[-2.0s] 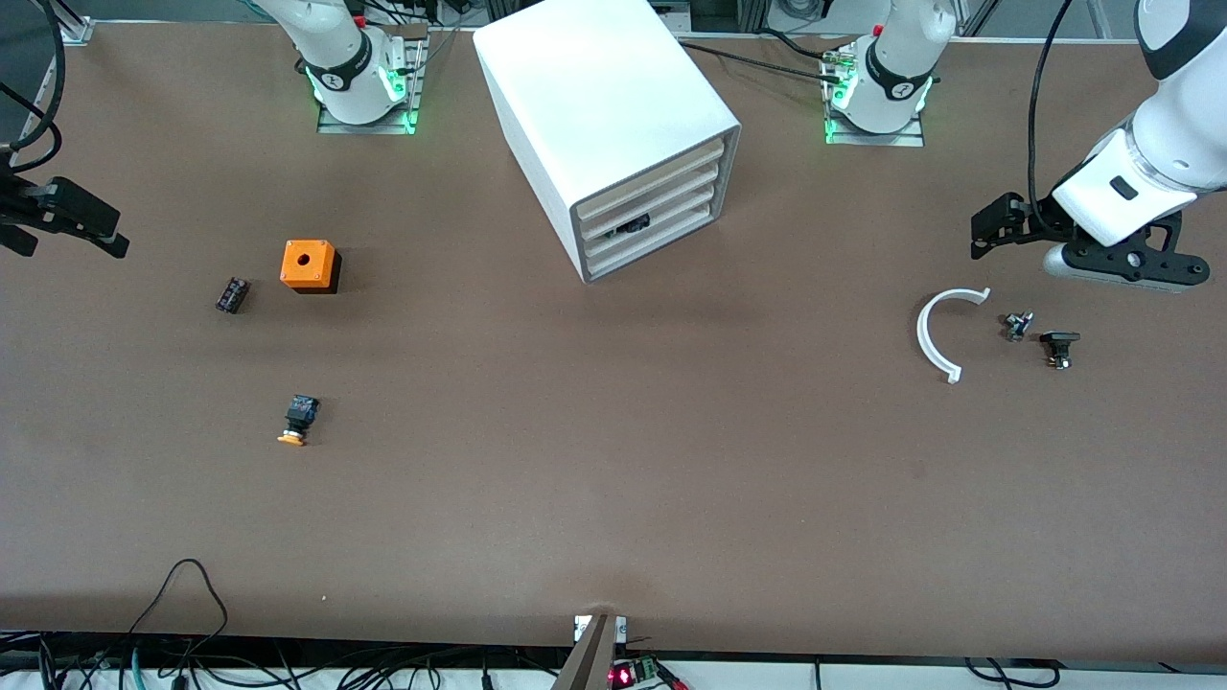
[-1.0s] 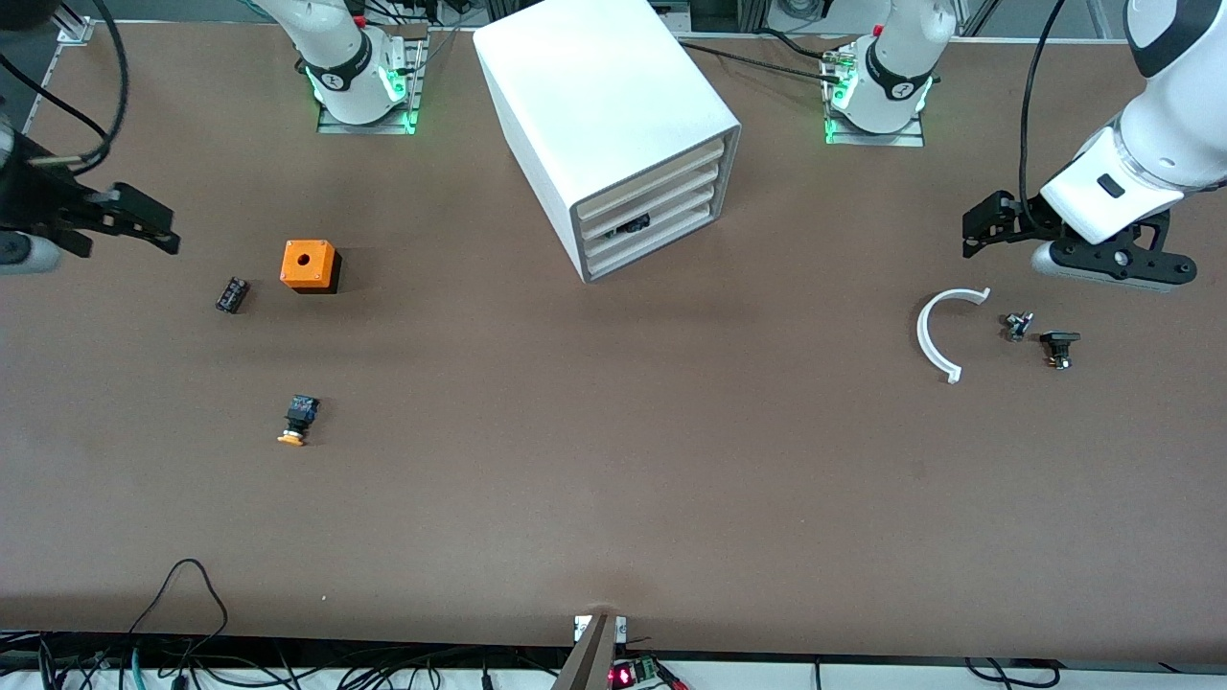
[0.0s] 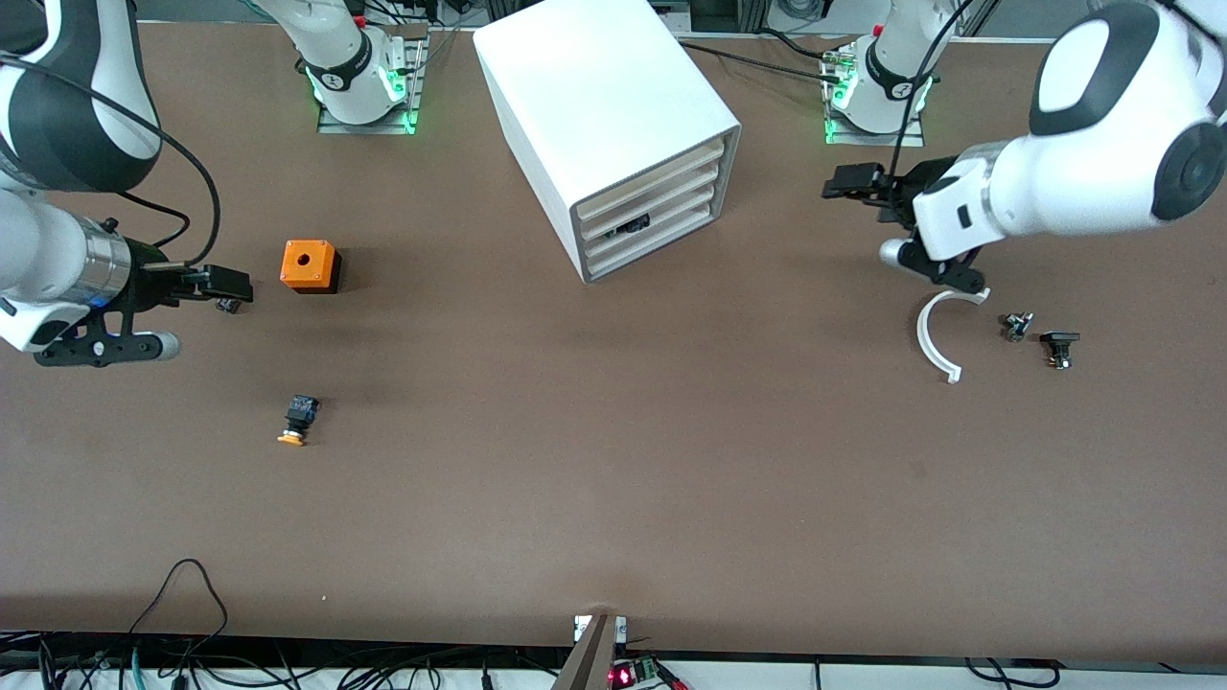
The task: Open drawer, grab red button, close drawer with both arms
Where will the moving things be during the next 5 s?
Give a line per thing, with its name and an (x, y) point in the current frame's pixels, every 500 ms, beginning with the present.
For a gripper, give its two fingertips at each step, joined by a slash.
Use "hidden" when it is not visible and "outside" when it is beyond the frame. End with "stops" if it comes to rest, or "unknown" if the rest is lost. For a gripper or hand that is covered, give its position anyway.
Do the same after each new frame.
white drawer: (623, 138) (623, 138) (623, 138) (623, 138) (623, 138) (623, 138) (630, 151) (649, 185) (668, 219) (679, 238) (681, 241)
robot's left gripper: (826, 191)/(877, 214) (766, 208)/(799, 235) (731, 216)/(747, 247) (693, 201)/(704, 230) (670, 196)/(675, 211) (664, 183)/(667, 197) (665, 188)/(665, 191) (683, 213)/(684, 216) (715, 254)/(716, 256) (734, 280)/(735, 283) (744, 275)/(749, 296)
robot's right gripper: (178, 298)/(245, 294) (223, 316)/(288, 324) (280, 331)/(342, 346) (337, 337)/(391, 360) (371, 350)/(422, 379) (388, 358)/(437, 393) (395, 359)/(442, 396) (395, 359)/(442, 396) (412, 352)/(459, 390) (482, 313)/(527, 356) (589, 268)/(629, 313)

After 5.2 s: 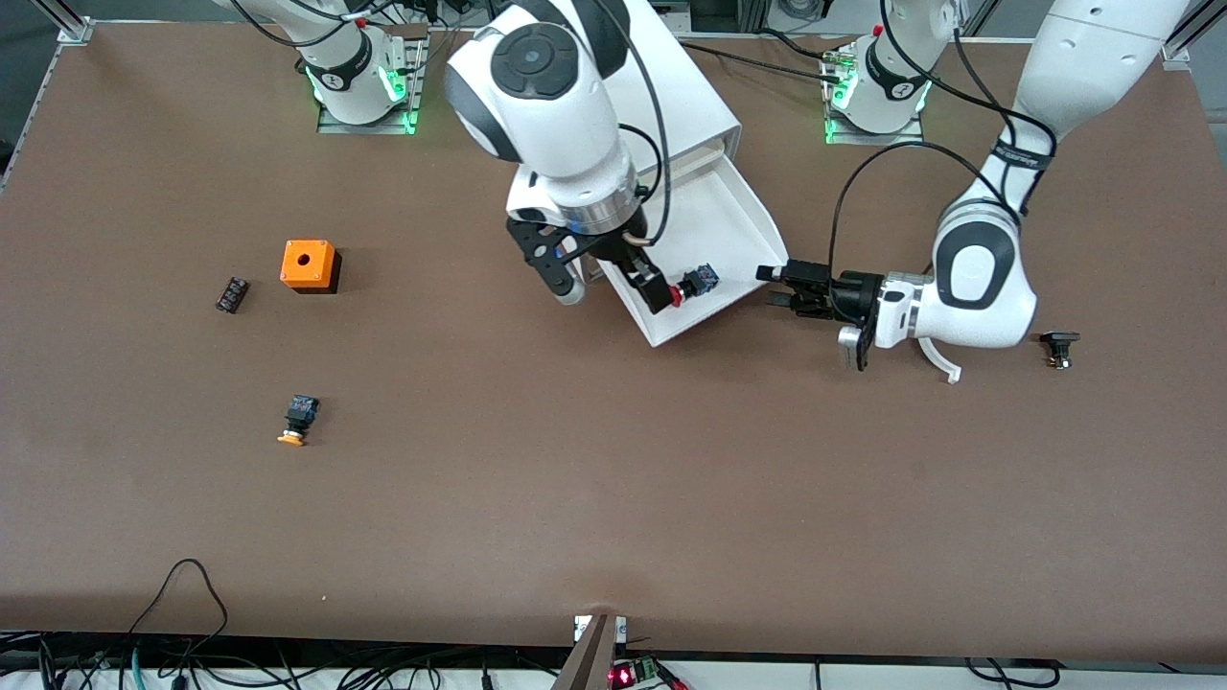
white drawer: (681, 241) (681, 241) (681, 241) (681, 241) (681, 241) (681, 241) (681, 241) (681, 241) (681, 241) (669, 228) (645, 186)
red button: (692, 286) (692, 286) (692, 286) (692, 286) (689, 283) (681, 275) (552, 341) (411, 395) (356, 419) stops
robot's left gripper: (758, 274)/(767, 298) (812, 276)/(845, 291) (840, 294)/(891, 301) (881, 304)/(943, 315) (884, 322)/(943, 330) (882, 323)/(941, 331) (854, 333)/(912, 327) (776, 349)/(827, 331) (739, 342)/(785, 319) (699, 313)/(744, 293) (666, 276)/(711, 260)
robot's right gripper: (620, 263)/(657, 308) (675, 256)/(709, 298) (678, 259)/(711, 300) (676, 266)/(706, 304) (692, 272)/(706, 289) (682, 259)/(699, 276) (544, 325)/(566, 340) (391, 383)/(416, 391) (342, 412)/(366, 415) stops

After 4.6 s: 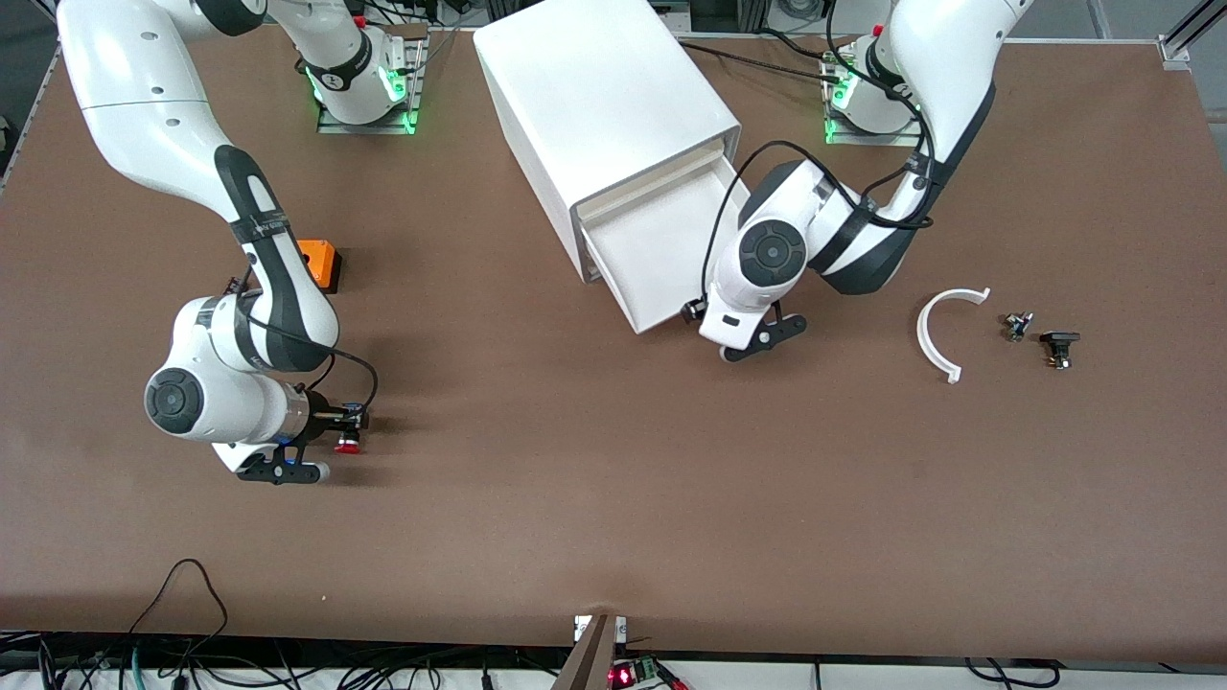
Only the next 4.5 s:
white drawer: (667, 226) (642, 181) (627, 150) (626, 146) stops
robot's left gripper: (696, 311)/(741, 291) (663, 273)/(709, 256) (647, 247)/(695, 232) (635, 231)/(683, 215) (633, 226)/(681, 210) (644, 244)/(693, 225) (726, 280)/(786, 269) (837, 297)/(904, 300) (946, 270)/(1015, 287) (1007, 242)/(1083, 252)
robot's right gripper: (340, 421)/(361, 422) (344, 419)/(365, 420) (322, 424)/(364, 427) (225, 402)/(283, 407) (140, 309)/(209, 315) (71, 205)/(151, 211) (84, 207)/(161, 213) (92, 204)/(167, 210) (85, 205)/(163, 211) (80, 201)/(159, 206)

